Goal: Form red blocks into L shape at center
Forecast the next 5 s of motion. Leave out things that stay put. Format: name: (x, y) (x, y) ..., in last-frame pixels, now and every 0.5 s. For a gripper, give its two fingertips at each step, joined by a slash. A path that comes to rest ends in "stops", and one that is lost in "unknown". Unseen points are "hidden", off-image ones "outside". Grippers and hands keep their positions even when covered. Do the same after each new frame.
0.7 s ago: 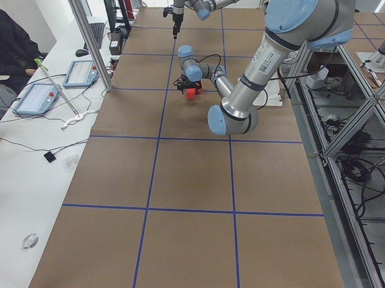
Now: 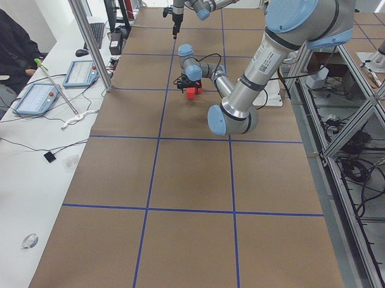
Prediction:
robot's left gripper: (197, 92)/(183, 93) (199, 91)/(186, 88) (204, 114)/(193, 104) (185, 143)/(182, 128) (169, 174)/(172, 156) (169, 180)/(172, 161) (169, 178)/(172, 159) (171, 184)/(173, 164) (169, 188)/(170, 168) stops
robot's right gripper: (175, 40)/(178, 34) (175, 40)/(178, 34) (173, 34)/(176, 28) (172, 17)/(174, 12) (177, 5)/(177, 0) (178, 4)/outside (181, 12)/(180, 7) stops

